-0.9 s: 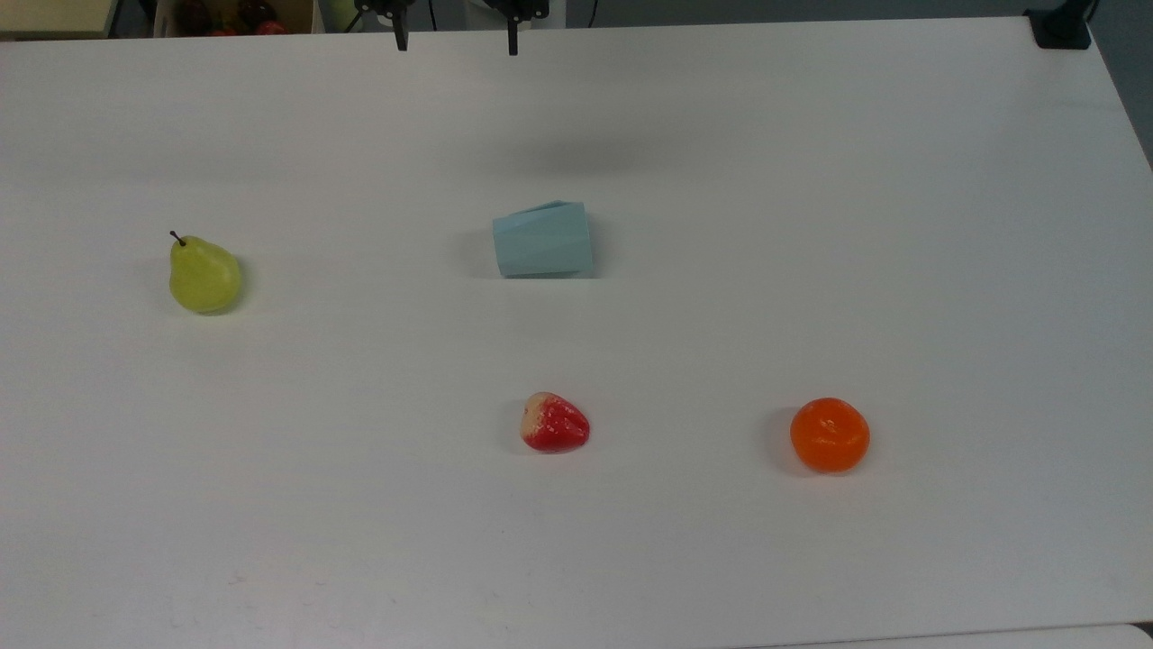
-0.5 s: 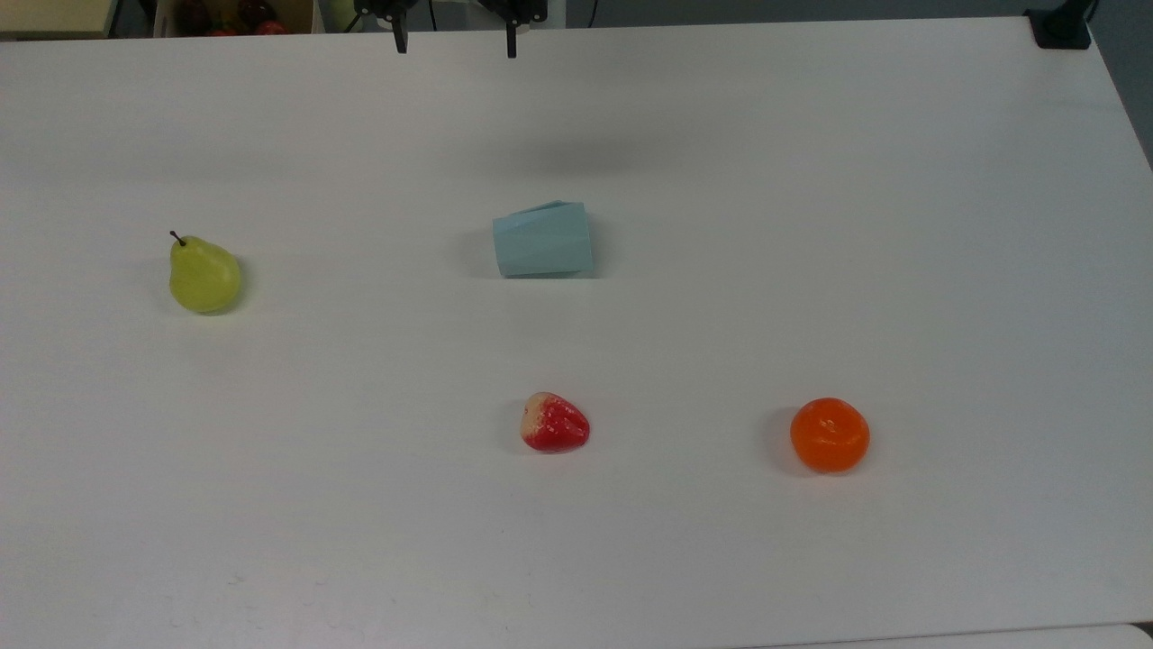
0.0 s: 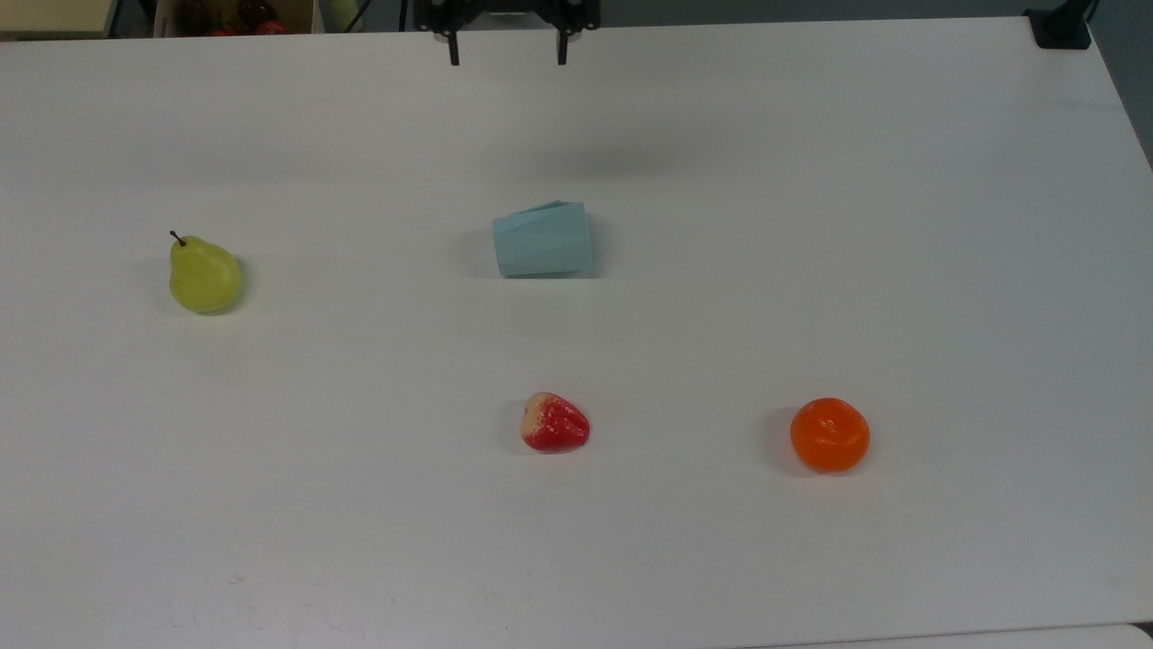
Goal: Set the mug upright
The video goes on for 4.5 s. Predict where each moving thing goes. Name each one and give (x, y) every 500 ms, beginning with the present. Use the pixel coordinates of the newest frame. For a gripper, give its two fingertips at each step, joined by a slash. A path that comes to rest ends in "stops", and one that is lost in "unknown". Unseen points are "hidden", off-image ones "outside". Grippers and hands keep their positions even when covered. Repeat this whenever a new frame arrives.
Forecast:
light blue faceted mug: (542, 242) (542, 242) (542, 242) (542, 242) (533, 239) (531, 226) (538, 206) (595, 225) (610, 242) (612, 246)
gripper: (461, 60)/(555, 60) (528, 92)/(606, 113) (554, 152)/(613, 184) (545, 196)/(591, 229) (516, 209)/(548, 232) (514, 208)/(520, 212) (509, 184)/(516, 188) (560, 214)/(569, 215) (577, 249)/(588, 248) (553, 242)/(606, 237)

